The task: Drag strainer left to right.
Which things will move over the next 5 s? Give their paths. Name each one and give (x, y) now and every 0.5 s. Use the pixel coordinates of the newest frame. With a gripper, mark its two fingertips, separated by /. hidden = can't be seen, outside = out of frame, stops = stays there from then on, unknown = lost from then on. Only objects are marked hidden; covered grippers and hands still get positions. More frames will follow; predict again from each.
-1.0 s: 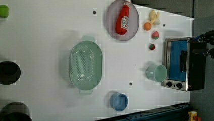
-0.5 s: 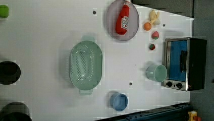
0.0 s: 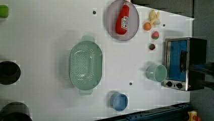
green oval strainer: (86, 65) (86, 65) (86, 65) (86, 65) (89, 65) (94, 65) (100, 66) (116, 62) (131, 61) (140, 61) (145, 61)
black robot gripper: (188, 68)/(191, 82) (114, 72)/(127, 87) (92, 66)/(100, 83) (84, 62)/(89, 79) (90, 62)/(93, 78) (98, 62)/(100, 78) (104, 61)/(105, 76) (117, 58)/(118, 72) (129, 58)/(130, 71) (138, 57)/(139, 70) (142, 57)/(144, 71)

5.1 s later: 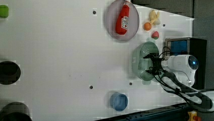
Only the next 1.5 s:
black robot gripper: (143, 58)/(145, 71) (152, 55)/(157, 68) (169, 59)/(176, 76) (200, 66)/(206, 83)

